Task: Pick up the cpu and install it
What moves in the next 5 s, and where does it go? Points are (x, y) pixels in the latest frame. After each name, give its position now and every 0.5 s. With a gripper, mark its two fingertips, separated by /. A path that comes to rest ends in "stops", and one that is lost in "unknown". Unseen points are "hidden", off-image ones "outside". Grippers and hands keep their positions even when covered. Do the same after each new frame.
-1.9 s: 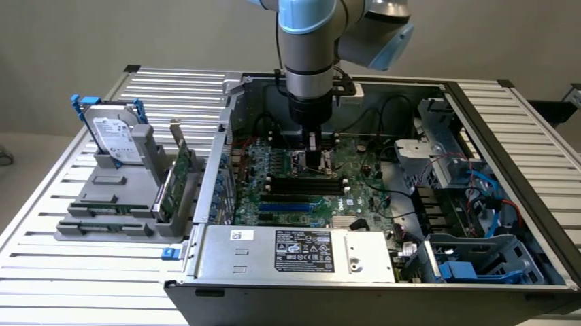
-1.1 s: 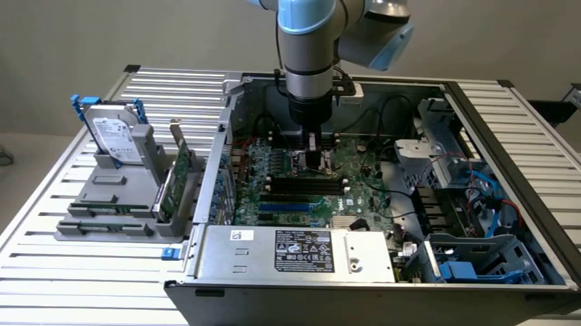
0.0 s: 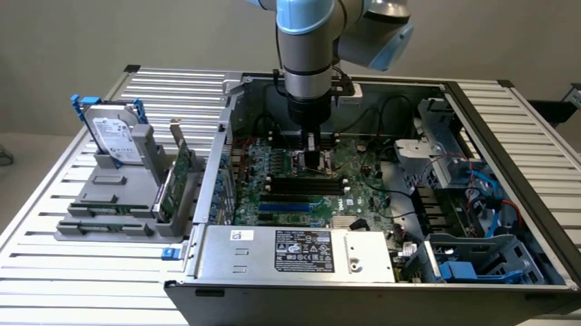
gripper: (312, 171)/(311, 155) (312, 171)/(311, 155) (312, 171)/(311, 155) (312, 172)/(311, 154) (312, 172)/(311, 153) (313, 170)/(311, 152) (313, 167)/(312, 154) (313, 161)/(312, 155) (314, 154)/(314, 153) (319, 151)/(319, 151) (328, 151)/(328, 151)

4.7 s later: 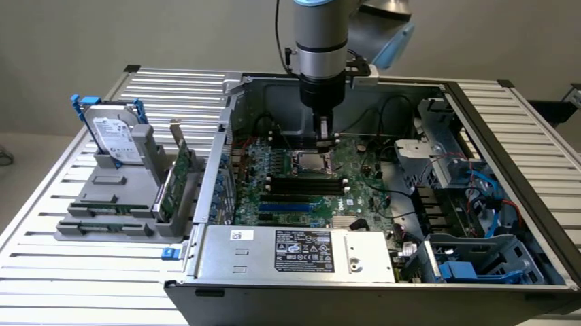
gripper: (323, 151)/(323, 151) (332, 150)/(332, 150) (340, 145)/(340, 145) (349, 142)/(349, 142) (358, 142)/(358, 142) (365, 142)/(365, 142) (366, 143)/(366, 143) (367, 146)/(367, 145) stops

